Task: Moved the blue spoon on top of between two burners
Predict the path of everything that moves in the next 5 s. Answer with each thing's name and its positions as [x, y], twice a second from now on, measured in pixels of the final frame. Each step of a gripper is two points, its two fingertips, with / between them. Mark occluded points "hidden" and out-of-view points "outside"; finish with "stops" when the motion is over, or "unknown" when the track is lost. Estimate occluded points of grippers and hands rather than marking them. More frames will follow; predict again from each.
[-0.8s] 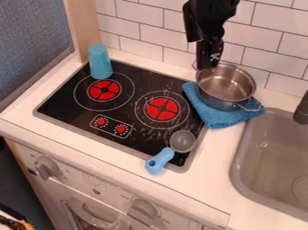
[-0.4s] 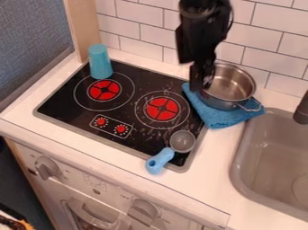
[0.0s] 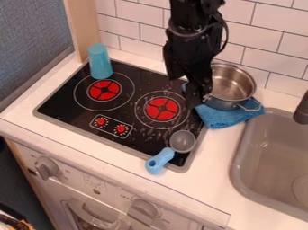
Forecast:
blue-handled spoon with gray bowl: [171, 151] [171, 151] [171, 151] [171, 151] [168, 148] [167, 146] [158, 113] [146, 71] [150, 65] [157, 71] [158, 78]
black robot gripper: [194, 109]/[188, 99] [190, 135]/[173, 117] [186, 161]/[158, 136] [182, 170]/[155, 147] [172, 163]/[159, 150] [170, 161]/[159, 148] [161, 127]/[151, 114] [147, 83]/[139, 72] [148, 77]/[144, 66] [153, 82]/[151, 70] [153, 84]/[152, 72]

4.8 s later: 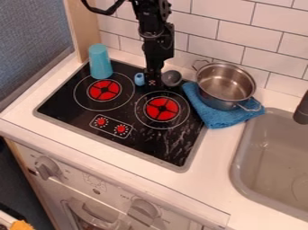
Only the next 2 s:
black robot gripper: [153, 87]/[152, 76] [153, 78]/[152, 66] [151, 63]/[150, 52] [146, 44]/[145, 35] [146, 44]/[145, 35]

